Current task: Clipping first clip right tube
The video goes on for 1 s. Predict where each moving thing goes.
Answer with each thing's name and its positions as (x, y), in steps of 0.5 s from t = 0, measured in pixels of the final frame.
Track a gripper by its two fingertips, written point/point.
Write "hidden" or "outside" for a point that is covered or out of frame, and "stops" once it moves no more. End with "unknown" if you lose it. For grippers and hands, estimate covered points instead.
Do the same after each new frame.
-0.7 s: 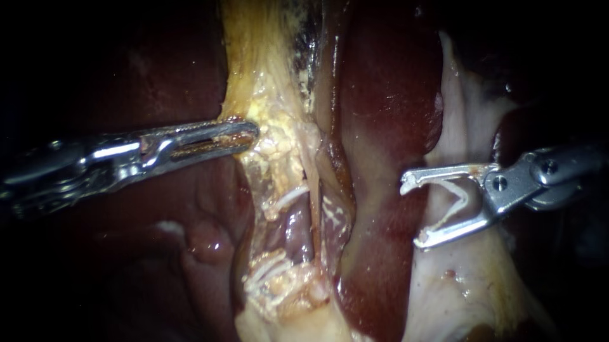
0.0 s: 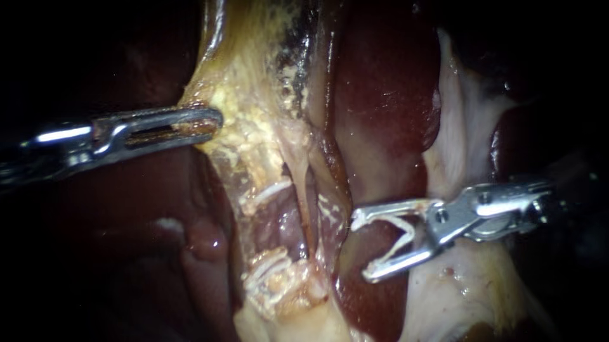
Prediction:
white surgical clip: (388, 242) (346, 237) (319, 250)
right gripper: (354, 215)/(365, 277) (315, 214)/(325, 270) (289, 227)/(301, 281)

